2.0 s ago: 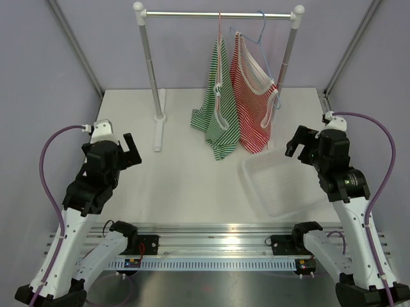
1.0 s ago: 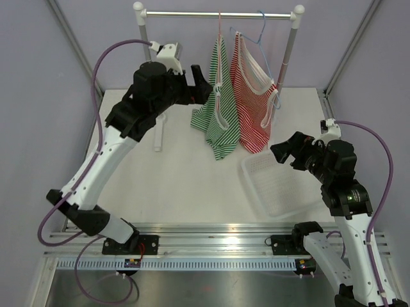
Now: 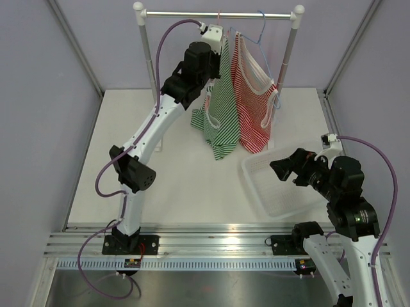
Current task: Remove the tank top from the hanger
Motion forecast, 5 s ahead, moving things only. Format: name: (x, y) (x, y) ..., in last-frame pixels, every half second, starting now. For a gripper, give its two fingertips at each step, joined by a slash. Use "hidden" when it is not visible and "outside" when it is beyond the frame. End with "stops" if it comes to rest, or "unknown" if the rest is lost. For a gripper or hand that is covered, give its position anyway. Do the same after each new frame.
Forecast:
green striped tank top: (220, 107) (220, 107) (203, 92) (190, 126) (178, 162) (179, 162) (182, 157) (182, 160) (184, 174) (192, 183) (192, 183)
pink hanger: (216, 62) (213, 61) (188, 49) (173, 92) (160, 139) (159, 143) (159, 139) (164, 121) (173, 85) (167, 79) (167, 56)
robot's left gripper: (214, 61)/(218, 62) (212, 59)/(212, 59) (188, 46)/(188, 46) (160, 112)/(160, 112) (163, 141)/(163, 141) (163, 143)/(163, 143) (159, 147)/(159, 147) (160, 135)/(160, 135) (177, 87)/(177, 87) (167, 95)/(167, 95) (168, 58)/(168, 58)
robot's right gripper: (272, 163)/(290, 165) (271, 162)/(290, 165) (268, 151)/(285, 152) (230, 121)/(238, 123) (191, 115)/(201, 112) (192, 120)/(192, 120) (201, 103)/(201, 103) (201, 117)/(201, 117) (202, 141)/(202, 141) (199, 165)/(217, 154) (207, 162)/(226, 151)

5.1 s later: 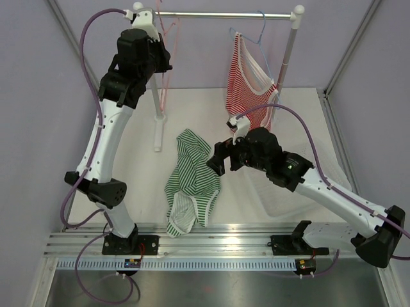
green striped tank top: (192, 183) (192, 183) (192, 183) (194, 183) (210, 181) (258, 172) (296, 168) (294, 182) stops
robot's left gripper: (167, 54)/(168, 54) (170, 54)/(170, 54) (154, 55)/(178, 52) (133, 78)/(158, 73) (133, 132)/(156, 127) (133, 147)/(157, 144) (133, 148)/(157, 145) (134, 148)/(157, 146) (132, 150)/(156, 148) stops
robot's right gripper: (208, 163)/(226, 152) (204, 175)/(220, 165) (188, 179)/(204, 167) (193, 183)/(201, 177) (206, 163)/(206, 163) (264, 138)/(264, 138) (307, 153)/(307, 153) (293, 156)/(317, 165) (280, 127)/(308, 131) (262, 80)/(288, 77) (259, 68)/(264, 67)

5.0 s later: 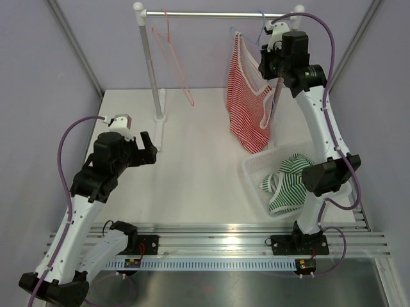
red striped tank top: (249, 98) (245, 95) (236, 102) (223, 120) (224, 141) (222, 149) (212, 152) (211, 163) (211, 177) stops
blue hanger: (254, 57) (248, 52) (238, 64) (222, 91) (230, 115) (233, 123) (228, 135) (220, 121) (216, 78) (253, 69) (267, 47)
robot's left gripper: (132, 151)/(156, 149) (133, 151)/(157, 149) (135, 148)/(158, 146) (141, 107)/(166, 109) (169, 88)/(193, 98) (195, 94)/(195, 94) (165, 94)/(165, 94) (166, 111)/(166, 111) (192, 146)/(192, 146) (166, 151)/(185, 153) (146, 156)/(171, 160)
robot's right gripper: (259, 68)/(262, 68) (253, 63)/(253, 63) (246, 69)/(246, 69) (228, 99)/(228, 99) (240, 125)/(240, 125) (244, 135)/(244, 135) (240, 153)/(240, 153) (235, 145)/(235, 145) (220, 102)/(220, 102) (255, 101)/(255, 101) (268, 58)/(268, 58)

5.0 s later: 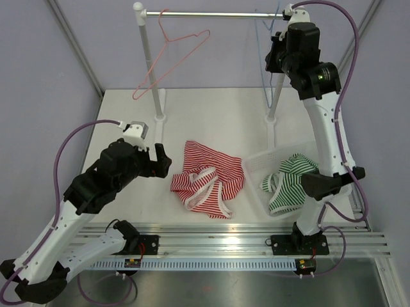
red striped tank top: (209, 179) (209, 179) (209, 179) (211, 180) (214, 181) (218, 166) (252, 165) (281, 185) (283, 187) (284, 184) (285, 184)
blue hanger: (267, 47) (262, 54) (263, 57) (265, 56) (263, 58) stops
robot's left gripper: (146, 156)/(171, 160) (142, 159)/(167, 160) (169, 168)/(192, 170) (190, 180)/(210, 184) (204, 183)/(205, 183) (221, 155)/(221, 156) (266, 152)/(266, 152) (292, 182)/(292, 182) (284, 177)/(292, 191) (268, 144)/(287, 162) (190, 119)/(216, 125)
robot's right gripper: (268, 58)/(268, 58) (263, 66)/(265, 66) (255, 85)/(279, 84) (255, 126)/(273, 116) (261, 144)/(276, 130) (281, 138)/(304, 127) (295, 140)/(319, 130) (296, 143)/(321, 133) (294, 144)/(318, 135) (296, 145)/(321, 135) (294, 134)/(321, 133)

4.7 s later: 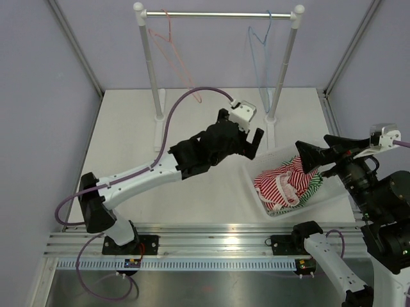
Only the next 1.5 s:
robot's left gripper: (235, 127)/(258, 140) (153, 124)/(181, 125) (107, 153)/(135, 148) (104, 164)/(131, 158)
robot's right gripper: (298, 139)/(325, 134) (288, 135)/(315, 137) (289, 145)/(316, 147) (292, 150)/(319, 152)

